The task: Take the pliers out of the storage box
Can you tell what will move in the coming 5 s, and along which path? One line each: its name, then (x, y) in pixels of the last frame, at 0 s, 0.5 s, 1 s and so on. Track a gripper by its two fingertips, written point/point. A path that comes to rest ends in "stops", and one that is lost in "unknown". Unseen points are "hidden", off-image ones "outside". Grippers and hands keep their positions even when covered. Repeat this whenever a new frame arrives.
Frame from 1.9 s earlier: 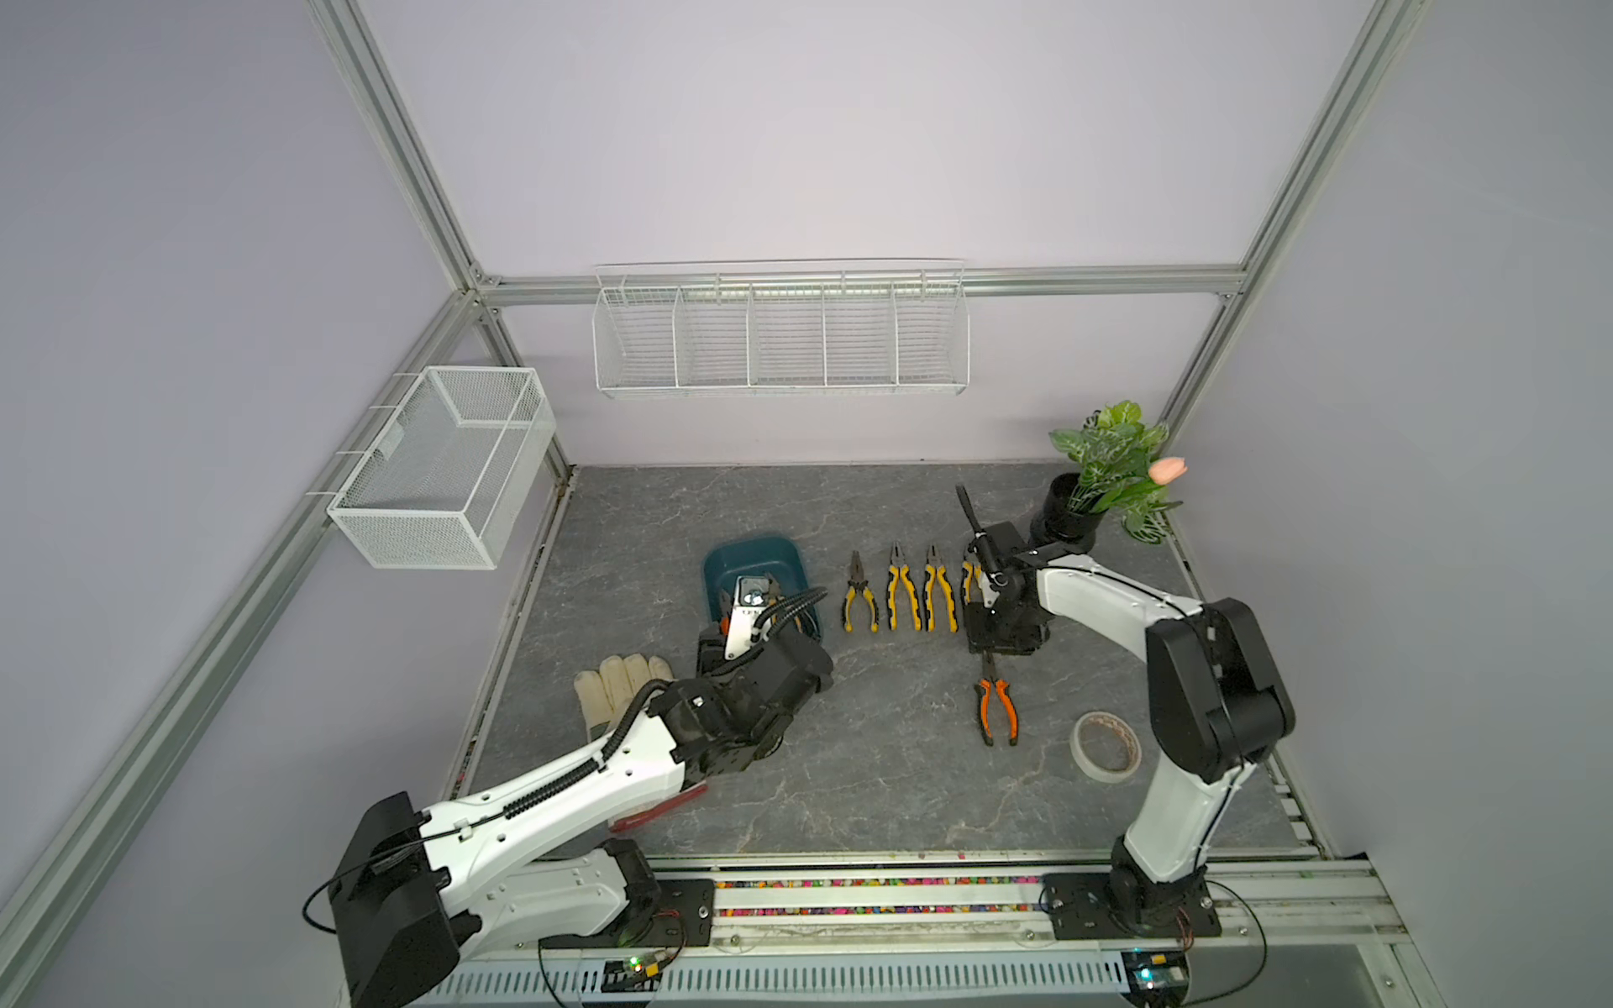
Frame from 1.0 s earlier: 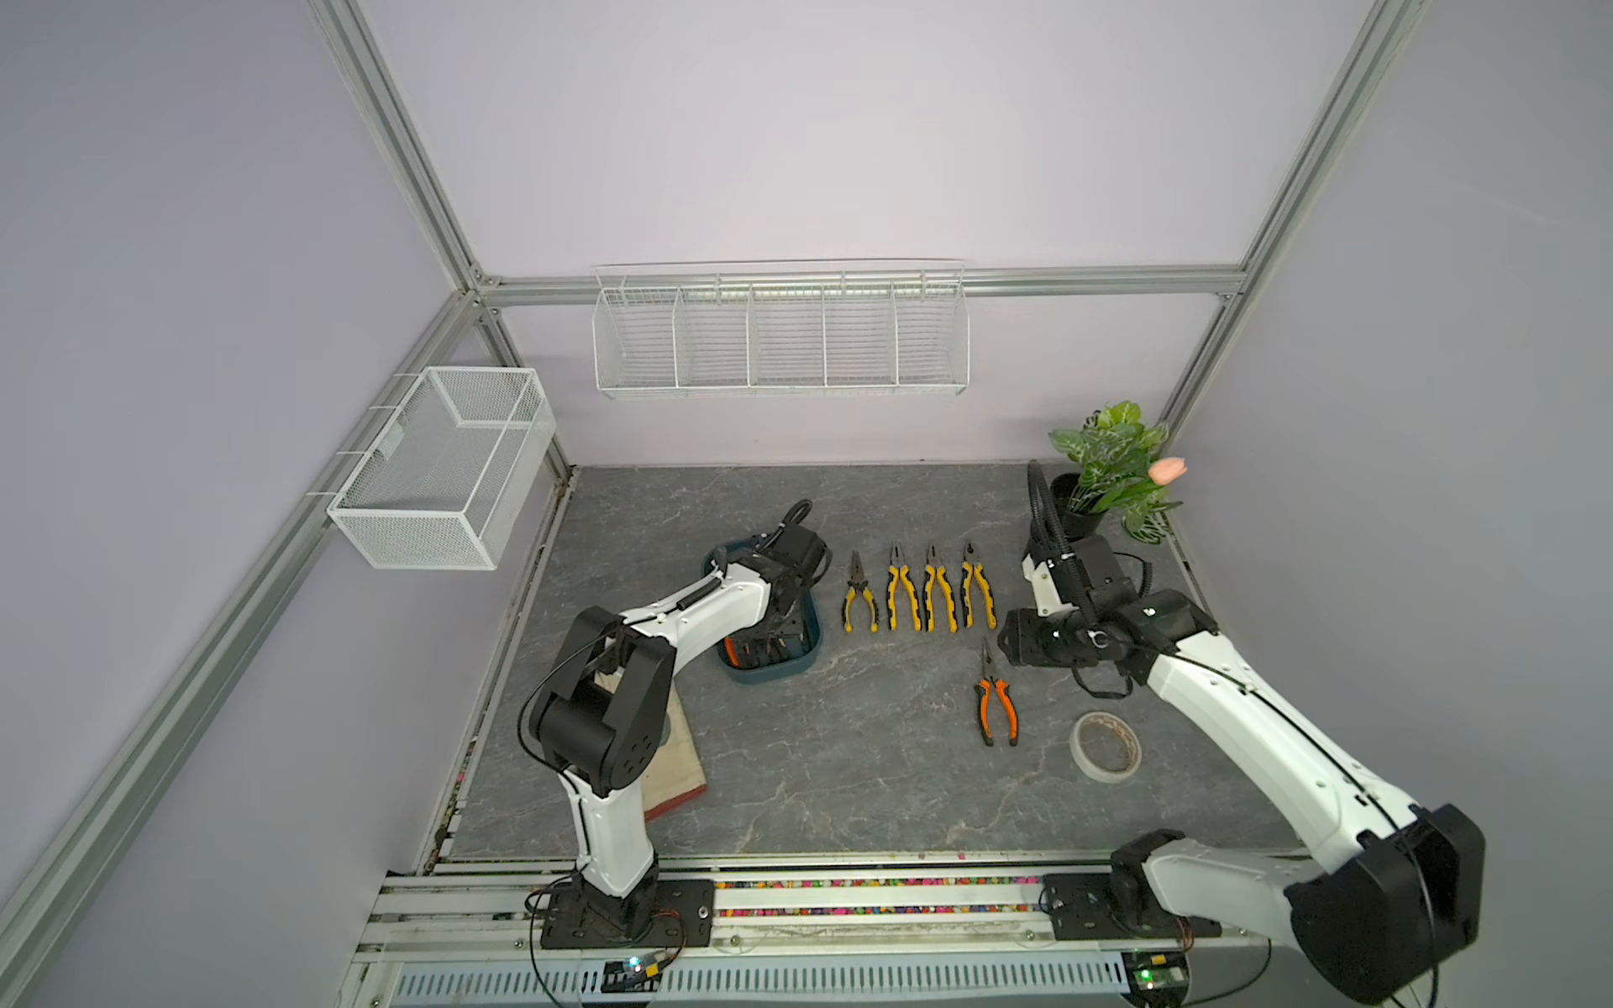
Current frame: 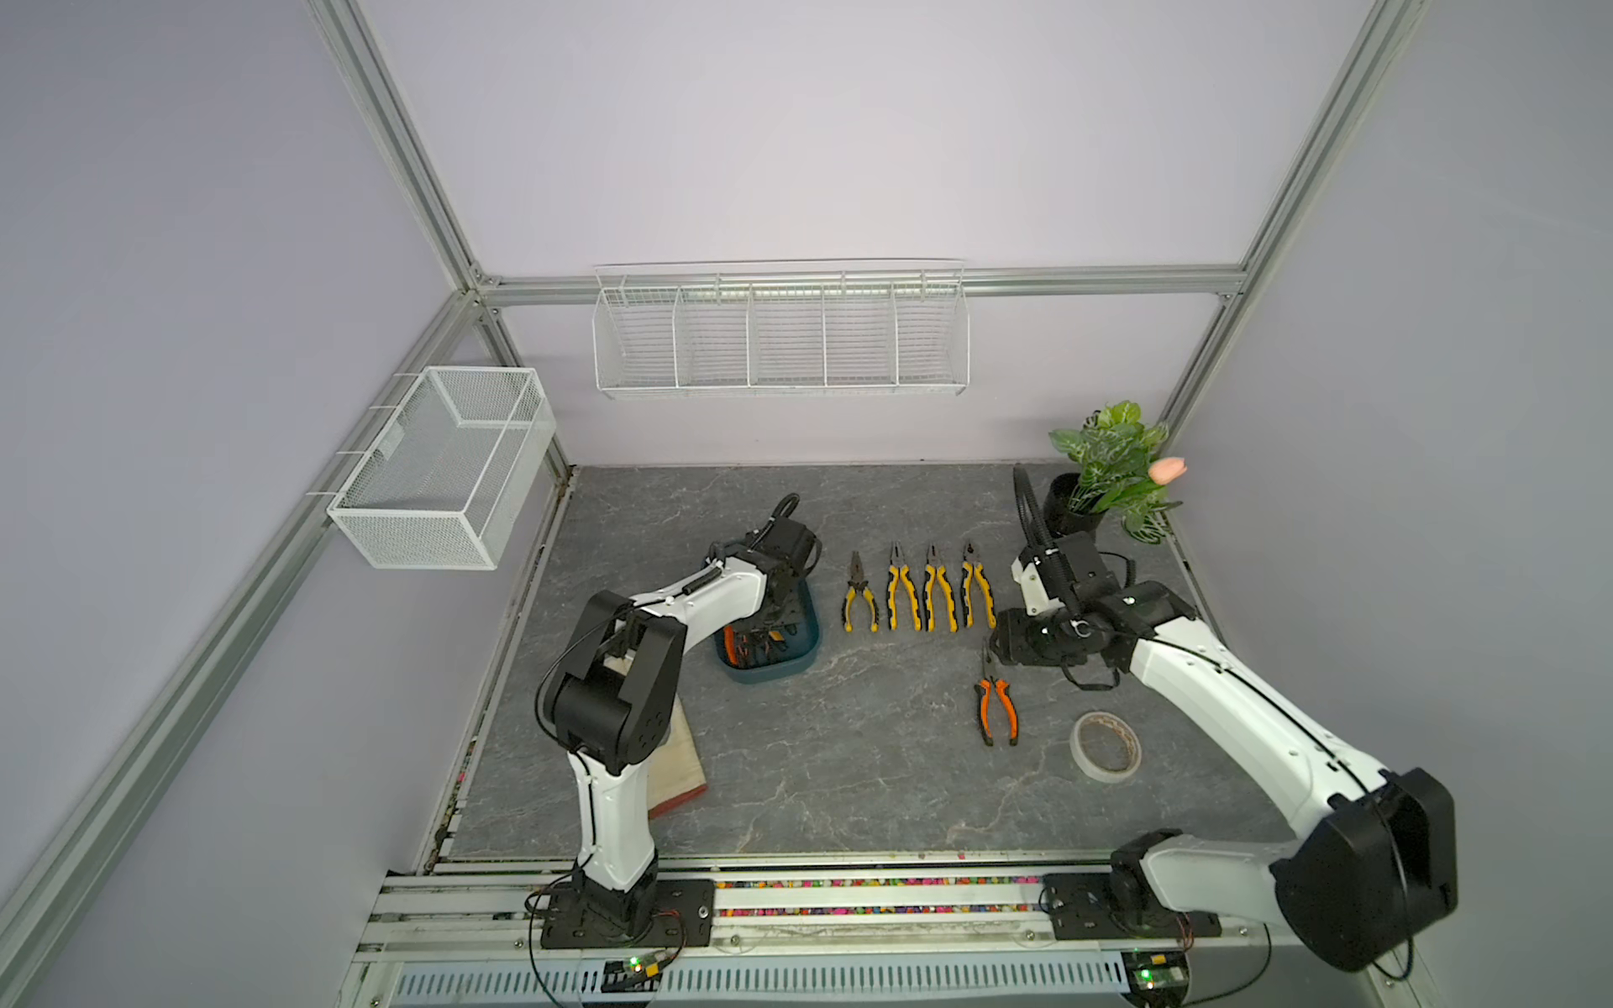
large yellow-handled pliers: (776, 627) (775, 627) (774, 627) (774, 627) (774, 627) (774, 627) (774, 627) (774, 627) (761, 612) hidden (799, 587)
left gripper: (754, 645)/(791, 633) (755, 645)/(790, 634) (757, 644)/(789, 635) (758, 641)/(787, 633) (762, 640)/(783, 633) (766, 638)/(779, 635) (766, 638)/(779, 635) (766, 638)/(779, 635) (749, 625)/(761, 622) (804, 600)/(817, 605) (795, 597)/(807, 602)
right gripper: (991, 633)/(1001, 663) (988, 631)/(996, 660) (985, 630)/(993, 658) (985, 630)/(993, 658) (985, 631)/(993, 659) (985, 632)/(993, 662) (985, 634)/(993, 664) (985, 635)/(993, 665) (945, 612)/(960, 640) (877, 517)/(900, 534) (813, 528)/(845, 546)

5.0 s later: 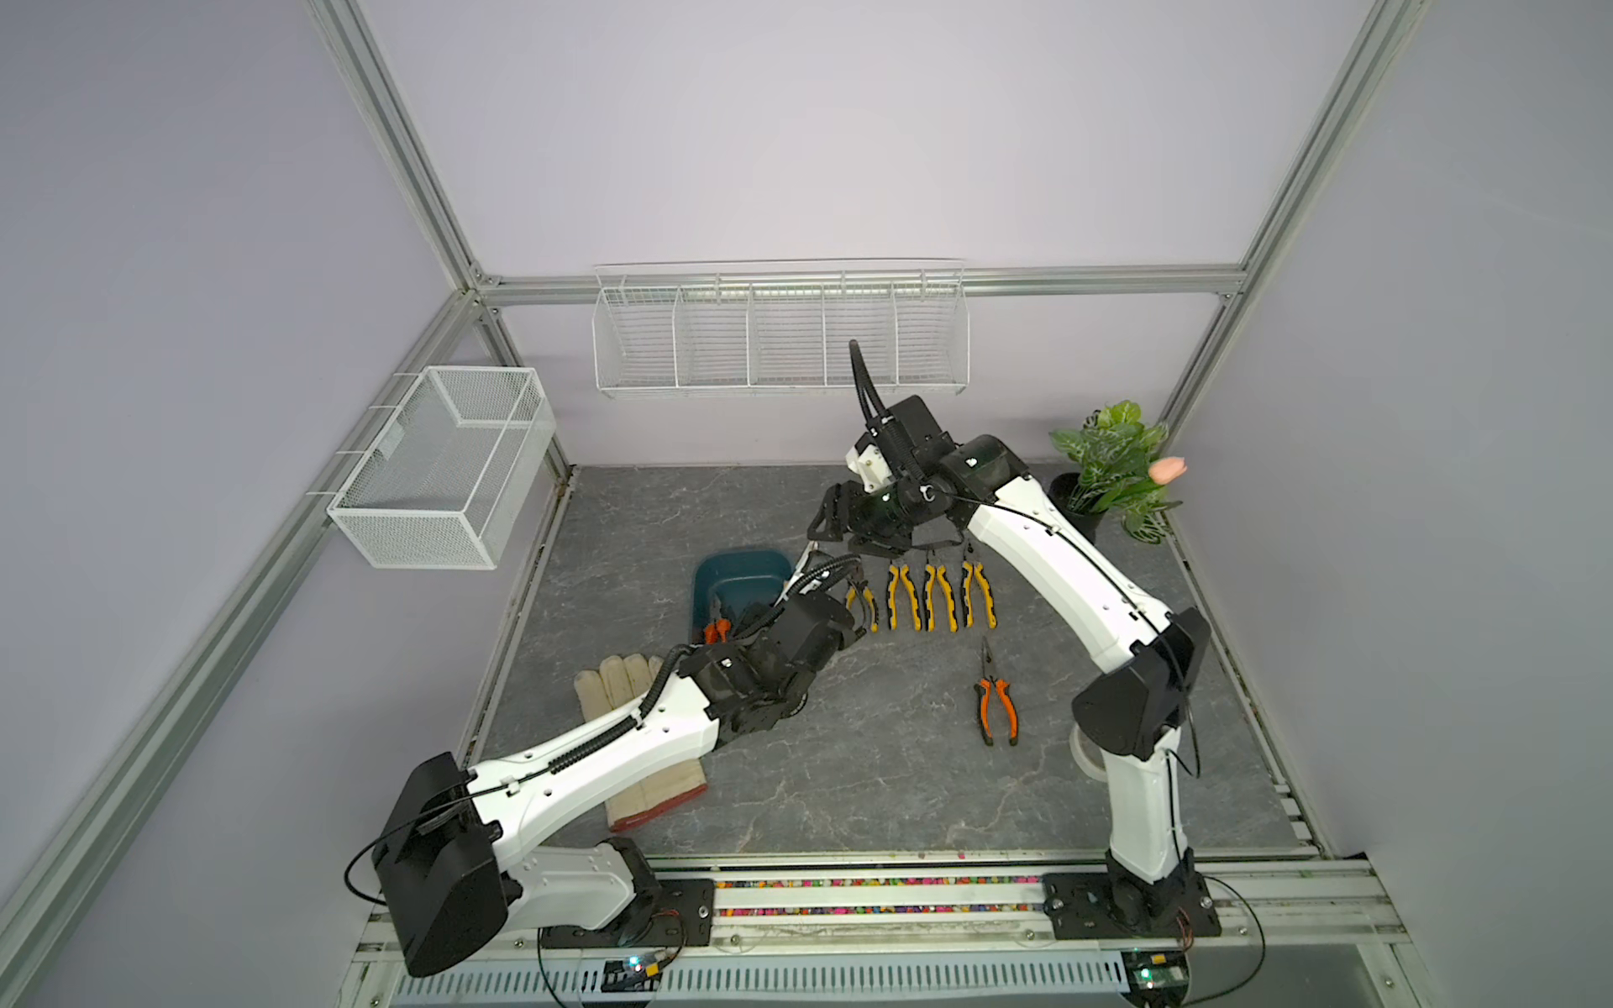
large yellow-handled pliers: (799, 587) (799, 590) (799, 590) (799, 590) (799, 590) (810, 593) (844, 622) (903, 681) (891, 703) (889, 710) (920, 720)
left gripper: (794, 597)/(806, 602) (789, 600)/(801, 605) (789, 600)/(801, 605) (788, 600)/(803, 605) (784, 600)/(809, 607) (759, 610)/(822, 627) (735, 620)/(822, 639) (713, 630)/(807, 642) stops
right gripper: (809, 529)/(842, 547) (791, 549)/(824, 562) (796, 555)/(818, 563) (799, 559)/(814, 564) (801, 559)/(812, 564) (811, 559)/(821, 564) (843, 586)/(853, 590) (899, 641)/(909, 644) (886, 663)/(896, 665) (878, 667)/(888, 668) (905, 678)/(916, 678)

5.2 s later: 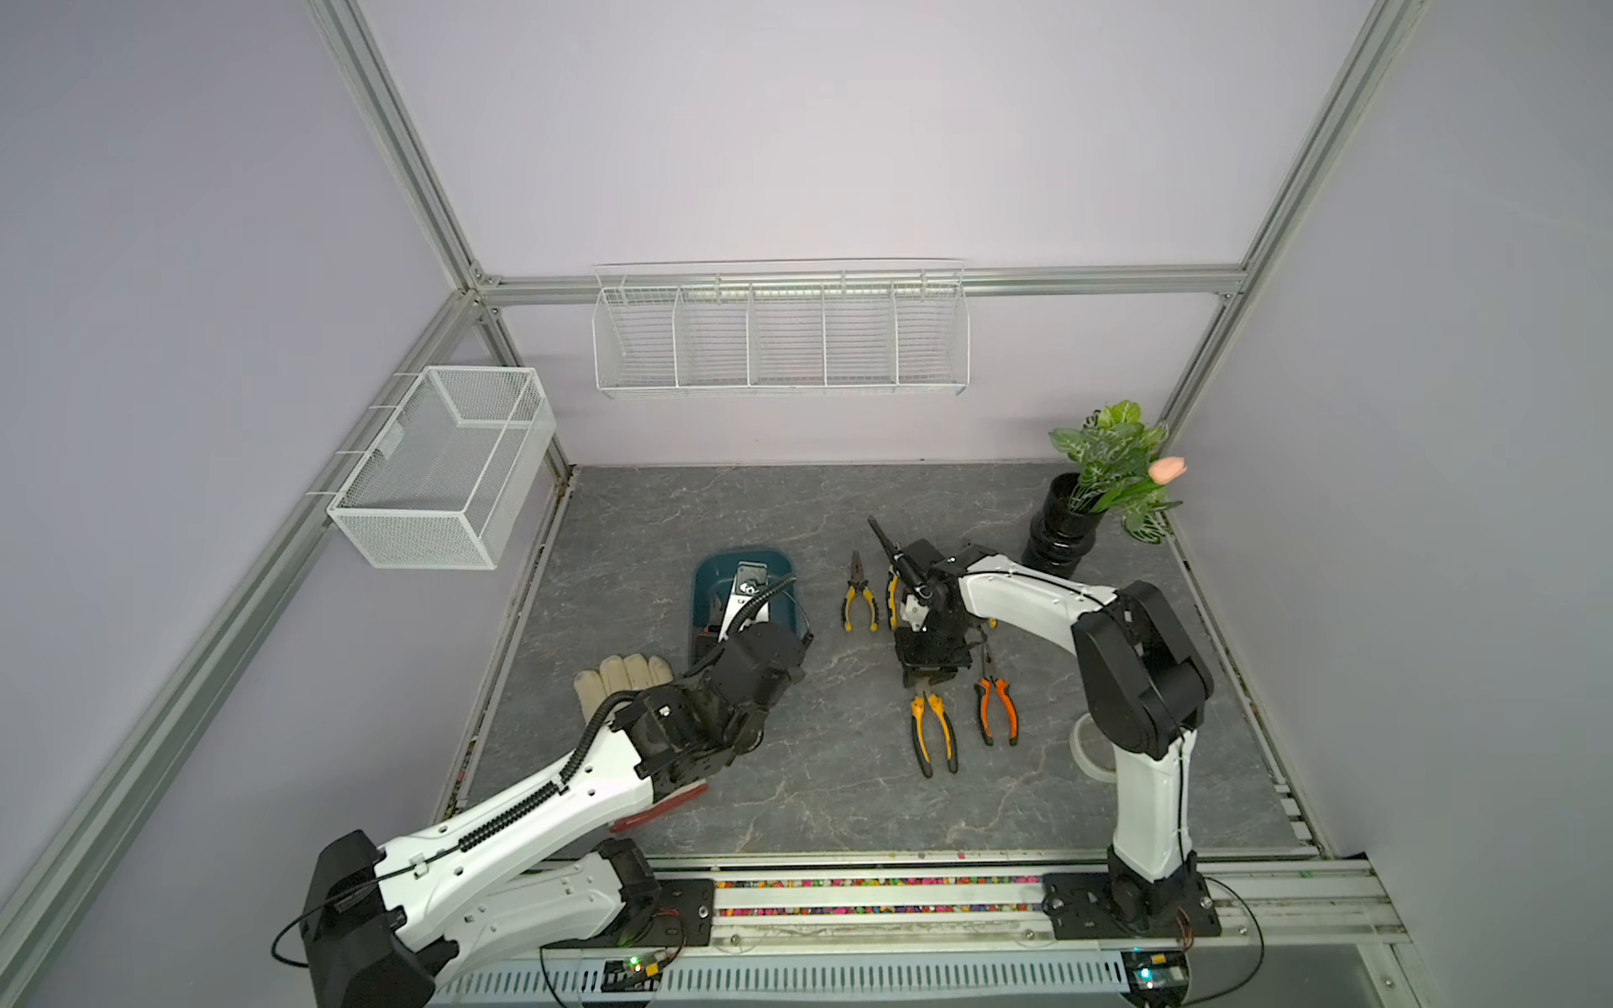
left gripper: (711, 633)/(809, 640) (711, 633)/(810, 640) (711, 633)/(812, 640) (711, 633)/(812, 640) (713, 628)/(804, 635) (713, 638)/(778, 641) (708, 662)/(752, 662) (706, 668)/(749, 665) stops
right gripper: (917, 683)/(927, 683) (938, 676)/(948, 676) (946, 673)/(958, 673) (939, 672)/(962, 672) (930, 659)/(970, 661) (938, 637)/(972, 650) (952, 634)/(971, 658) (950, 650)/(973, 673) stops

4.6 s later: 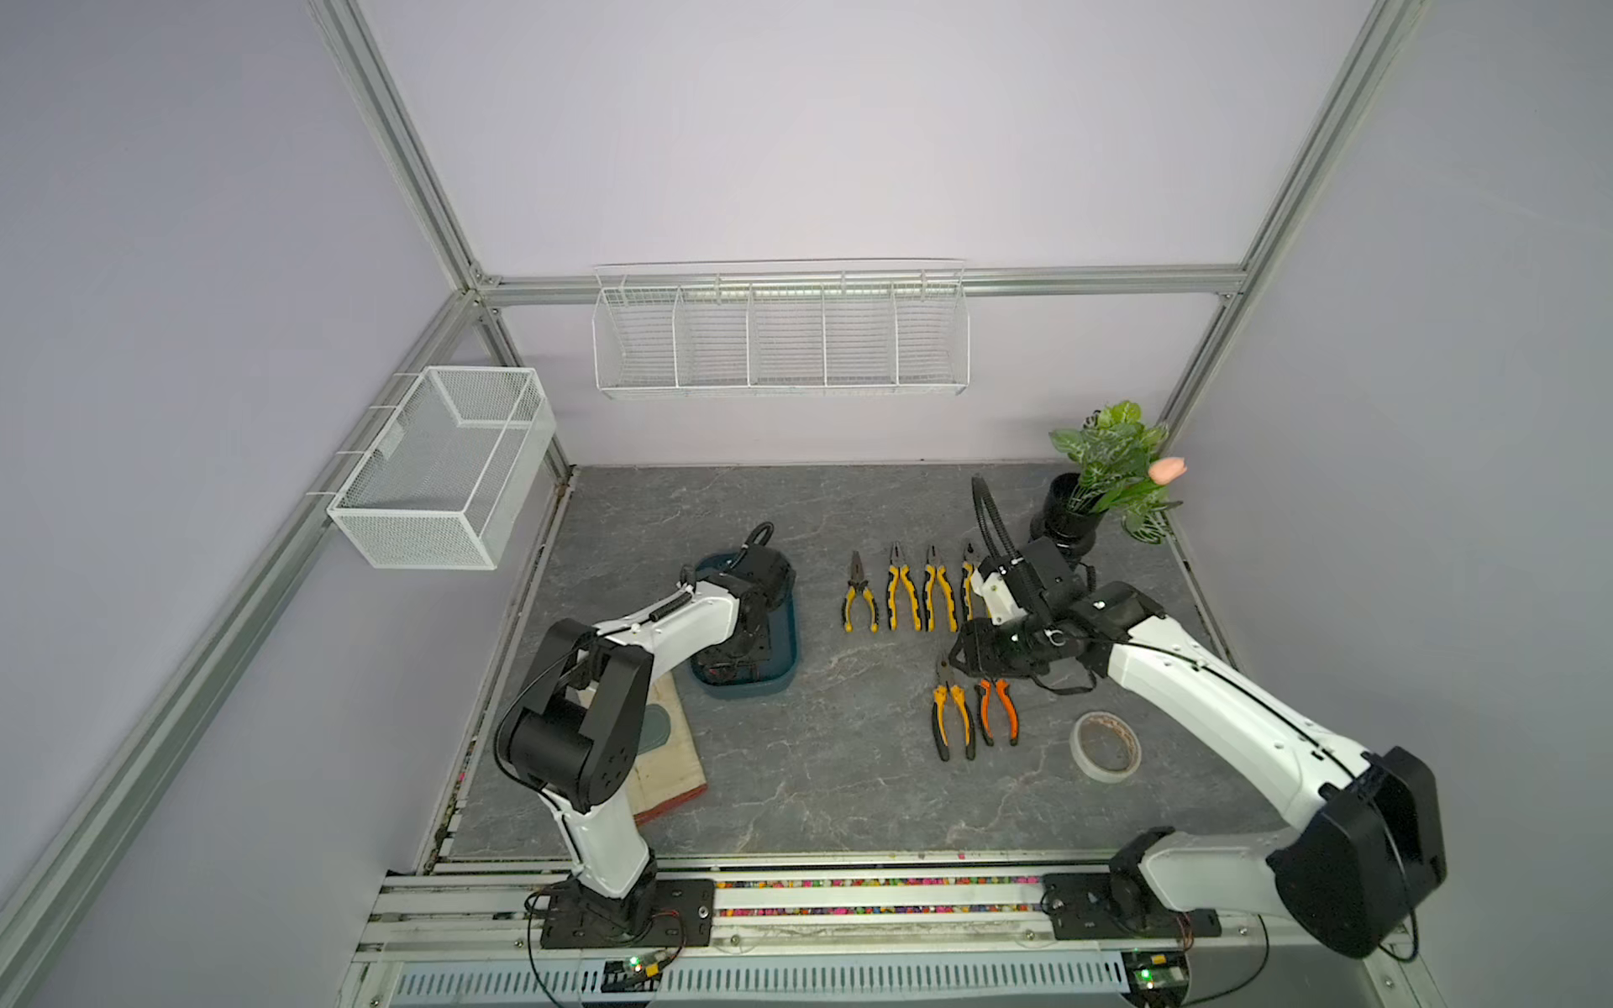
large orange-handled pliers: hidden hidden hidden hidden hidden hidden (783, 577) (817, 550) (837, 544) stops
left gripper: (706, 668)/(741, 665) (713, 665)/(737, 664) (718, 663)/(733, 663) (716, 663)/(731, 663) (729, 647)/(742, 649) (750, 620)/(760, 626) (774, 586)/(782, 596) (801, 561)/(809, 571) (819, 557)/(827, 567) stops
right gripper: (945, 655)/(968, 678) (945, 657)/(968, 678) (944, 658)/(967, 678) (941, 660)/(964, 680) (932, 649)/(956, 671) (918, 629)/(946, 654) (902, 603)/(933, 630) (878, 551)/(907, 574) (855, 503)/(882, 523) (847, 494)/(866, 513) (842, 495)/(854, 507)

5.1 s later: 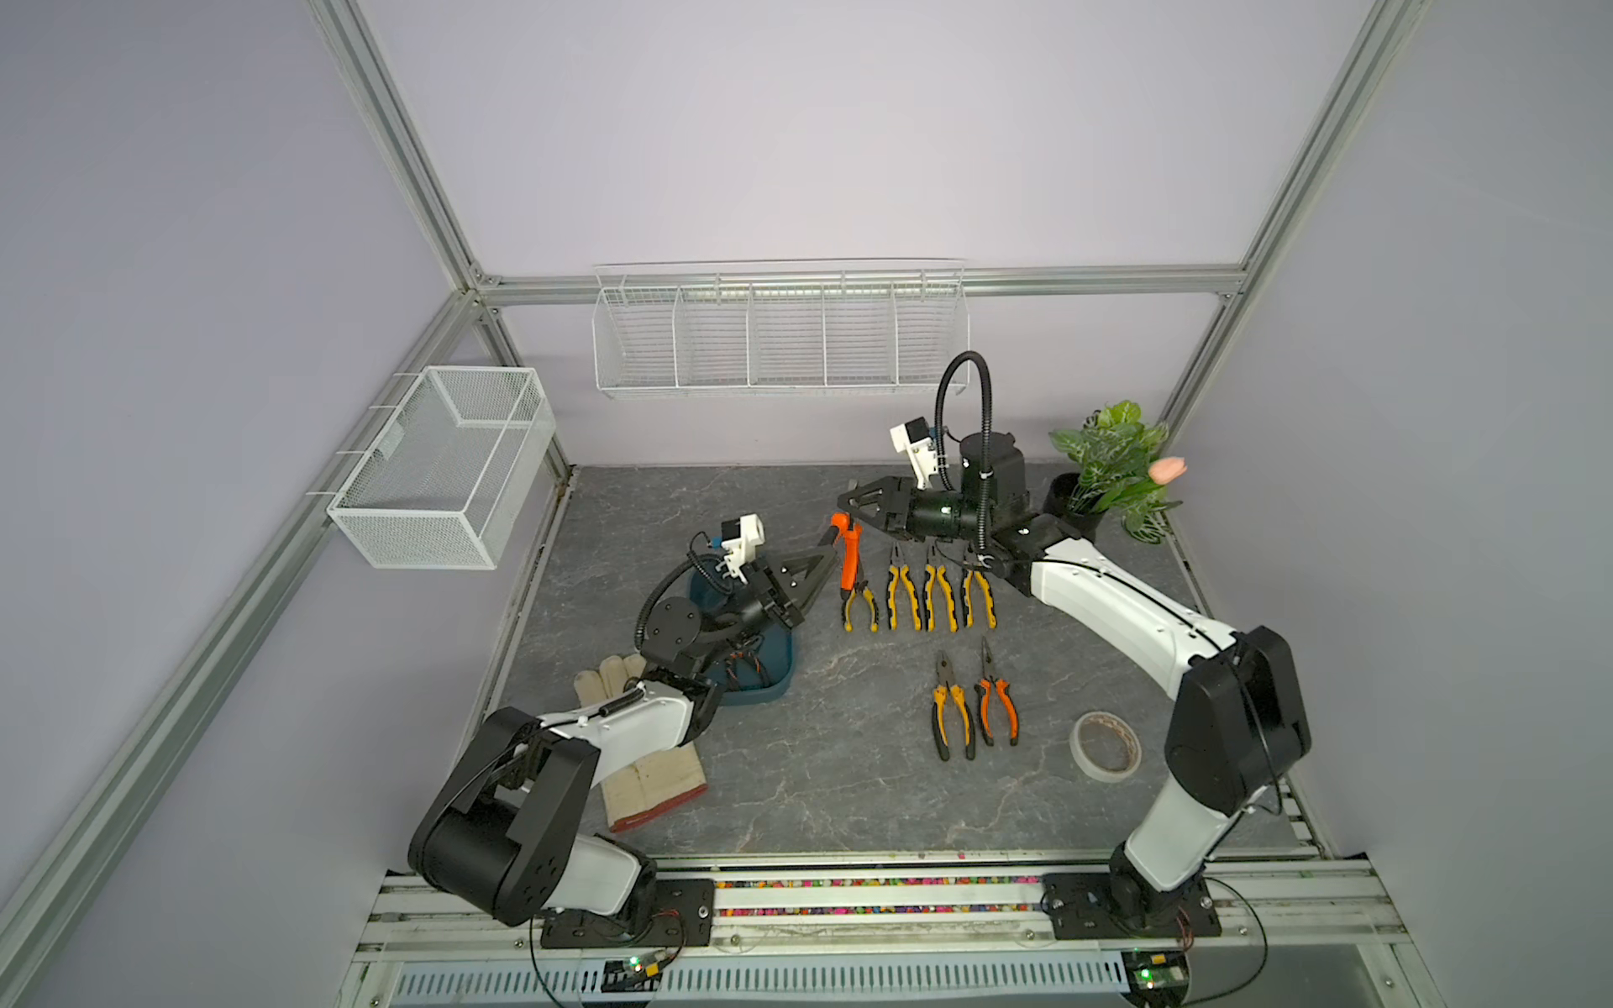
large orange-handled pliers: (837, 542) (837, 546) (850, 563) (870, 587) (885, 629) (888, 713) (897, 709) (906, 708) stops
left gripper: (814, 552)/(832, 567) (808, 558)/(838, 573) (804, 573)/(832, 589) (800, 593)/(820, 610) (794, 610)/(810, 628) (786, 618)/(804, 638) stops
right gripper: (842, 496)/(852, 507) (846, 498)/(854, 509) (859, 516)/(868, 525) (878, 541)/(888, 549) (890, 584)/(901, 590) (885, 670)/(895, 672) (889, 666)/(899, 667) (894, 665)/(905, 665) (901, 669)/(912, 669) stops

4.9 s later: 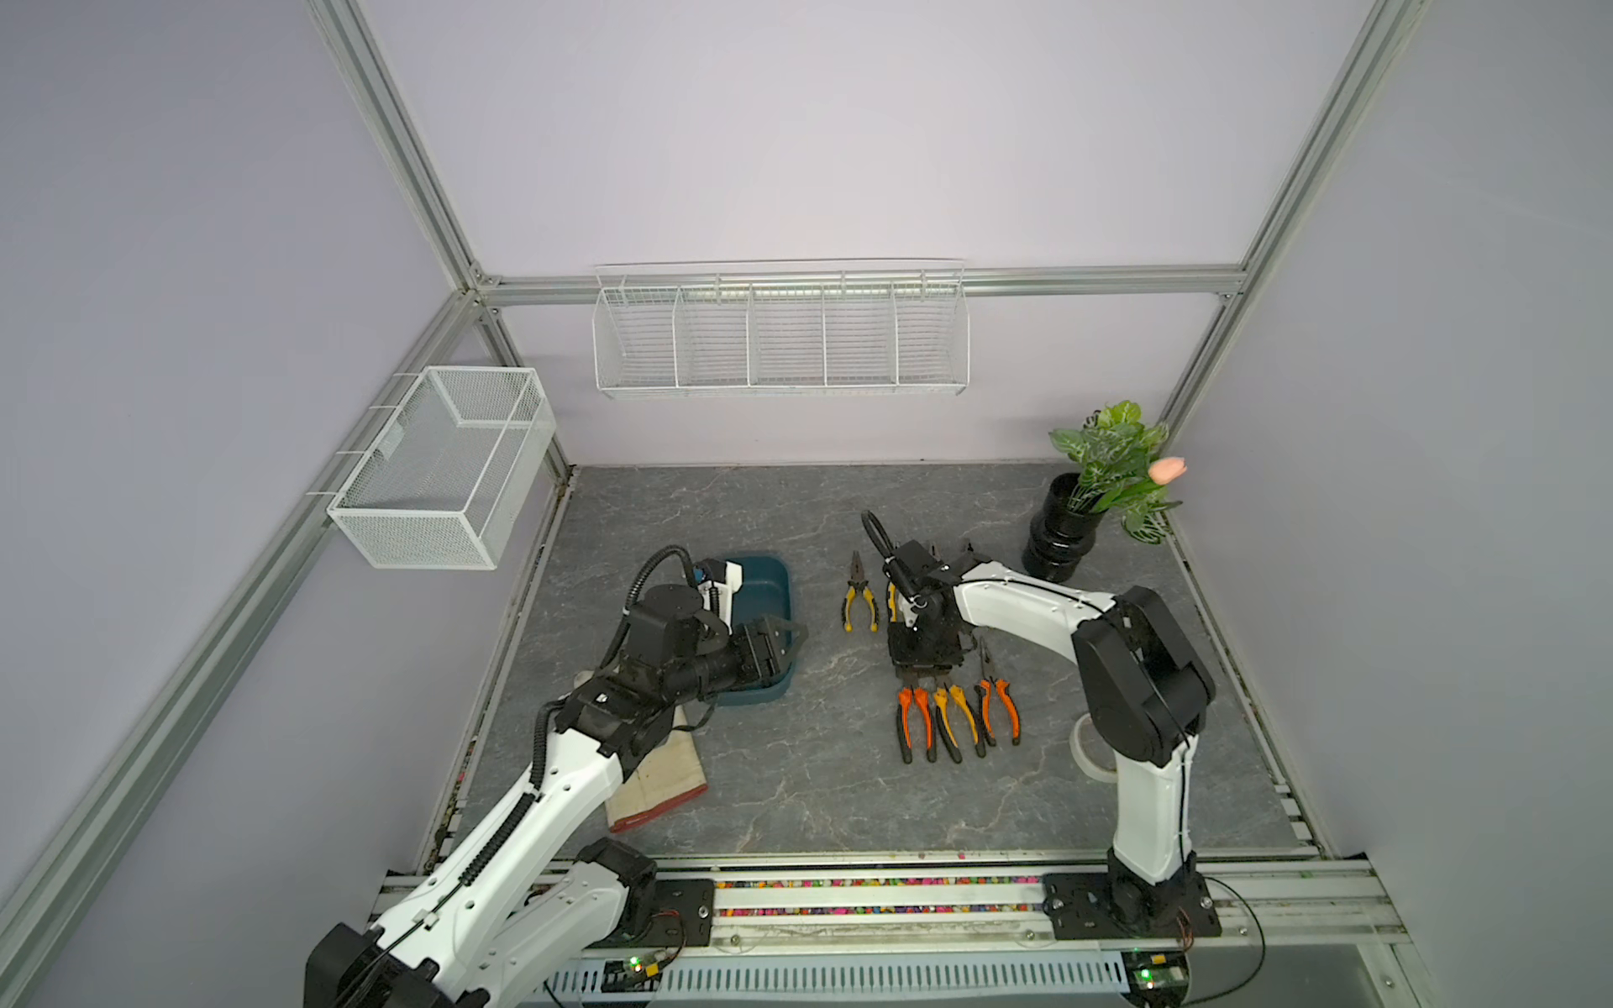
left gripper: (784, 622)/(801, 643) (784, 622)/(801, 643) (784, 622)/(801, 643) (777, 623)/(794, 647) (752, 640)/(779, 654) (724, 670)/(767, 661) (712, 679)/(762, 667) (708, 669)/(763, 656) (705, 650)/(761, 640) (706, 640)/(759, 634) (716, 672)/(767, 668)
right gripper: (905, 673)/(917, 673) (900, 672)/(922, 672) (895, 671)/(927, 671) (889, 653)/(926, 656) (902, 633)/(932, 646) (929, 648)/(952, 669) (931, 661)/(954, 681) stops

